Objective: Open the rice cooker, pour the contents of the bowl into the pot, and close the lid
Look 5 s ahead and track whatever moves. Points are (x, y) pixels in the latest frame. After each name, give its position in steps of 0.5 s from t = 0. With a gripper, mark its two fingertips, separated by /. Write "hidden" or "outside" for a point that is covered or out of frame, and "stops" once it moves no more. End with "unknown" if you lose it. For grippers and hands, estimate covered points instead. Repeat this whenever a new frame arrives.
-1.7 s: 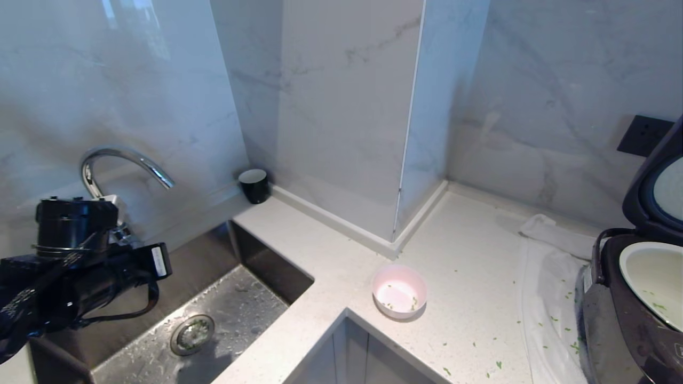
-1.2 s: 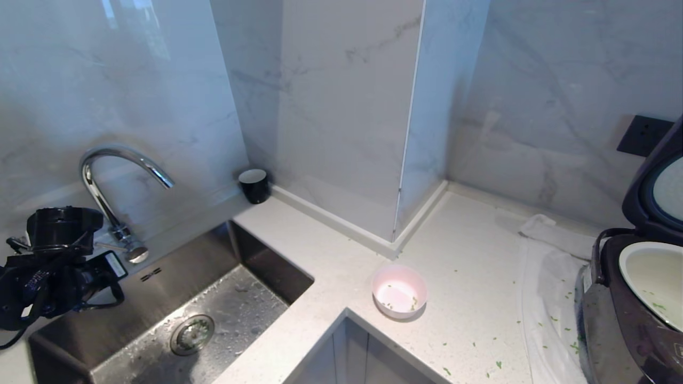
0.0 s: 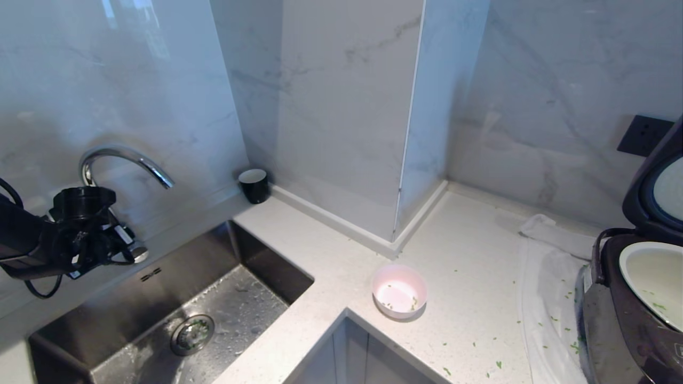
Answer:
robot's left gripper: (79, 266)/(125, 238) (80, 263)/(126, 233) (59, 257)/(108, 227) (70, 259)/(119, 228) (71, 264)/(117, 231) (73, 269)/(118, 237) (92, 252)/(102, 245) (97, 248)/(99, 246) stops

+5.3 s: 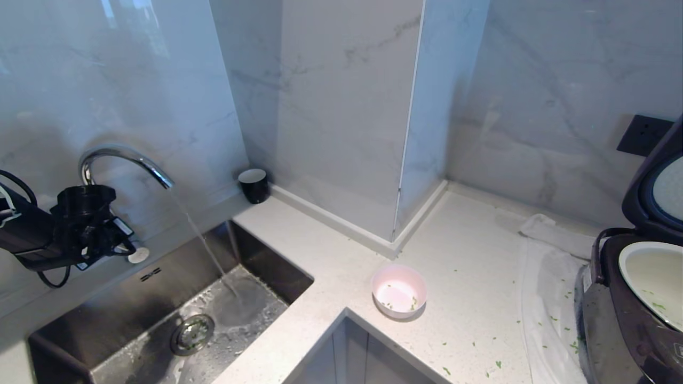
robot's left gripper: (101, 246)/(103, 244) (102, 247)/(105, 245) (103, 248)/(105, 246) (98, 250)/(111, 241) (88, 257)/(122, 234) (106, 288)/(153, 259) (153, 298)/(209, 278) (233, 281)/(250, 278) (318, 239)/(320, 239) (383, 266)/(385, 266) (385, 284)/(413, 289)

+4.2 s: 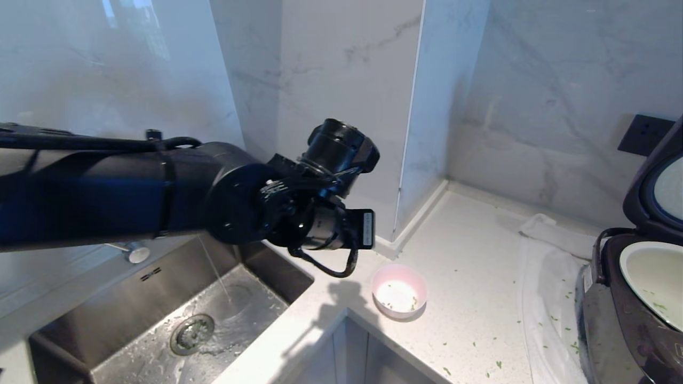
pink bowl: (399, 292) (399, 292) (399, 292) (399, 292) (399, 292) (399, 292) (403, 299) (397, 301) (384, 297) (355, 290) (304, 277)
robot's left gripper: (350, 233)/(352, 233) (388, 287)/(395, 289) (377, 282)/(412, 287) (357, 284)/(399, 289) (358, 286)/(403, 293) (358, 289)/(397, 296) (375, 293)/(377, 294) (371, 293)/(373, 294) (359, 283)/(360, 283) (332, 282)/(334, 282) (274, 281)/(276, 280)

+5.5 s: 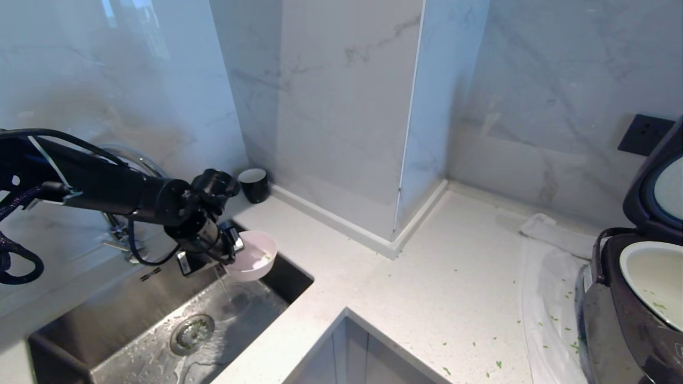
pink bowl: (249, 256) (222, 249) (199, 241) (197, 236) (197, 236) (200, 237) (200, 237) (200, 238) (201, 238) (202, 239) (207, 239)
robot's left gripper: (223, 264)/(224, 263) (192, 260)/(193, 259) (174, 253)/(175, 252) (174, 248)/(175, 247) (174, 248)/(175, 247) (176, 249)/(177, 248) (176, 249)/(177, 248) (176, 249)/(177, 248) (178, 252)/(179, 251) (178, 249)/(179, 248) (182, 253)/(183, 252)

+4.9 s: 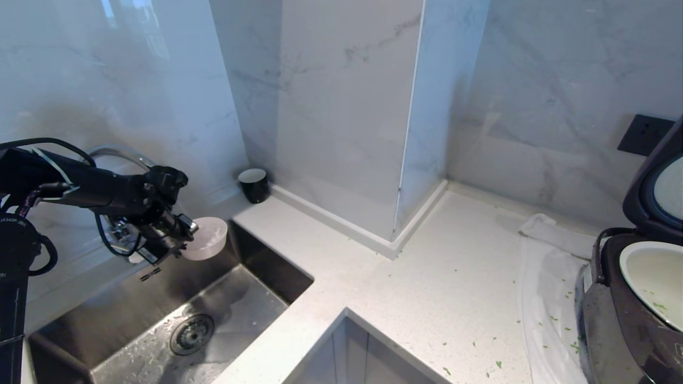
pink bowl: (203, 239) (234, 241) (266, 244) (309, 253) (351, 262) (387, 280) (399, 296) stops
robot's left gripper: (181, 251)/(183, 250) (201, 259)/(202, 258) (240, 251)/(242, 250) (285, 254)/(286, 253) (326, 264)/(328, 264) (364, 277)/(365, 277) (374, 295)/(376, 295) (371, 298)/(377, 297) (360, 293)/(389, 285) (319, 286)/(363, 270) (209, 303)/(263, 278)

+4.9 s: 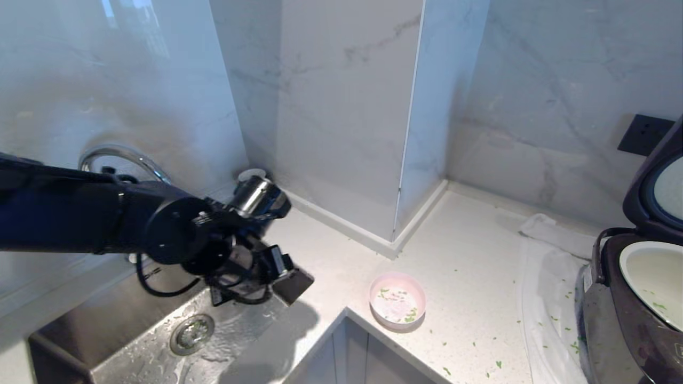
robot's left gripper: (240, 297)/(293, 274) (160, 288)/(196, 268) (115, 266)/(117, 265) (114, 251)/(115, 251) (107, 245)/(109, 244) (127, 268)/(128, 267) (168, 277)/(169, 277) (145, 259)/(147, 259) (30, 261)/(33, 261) outside outside

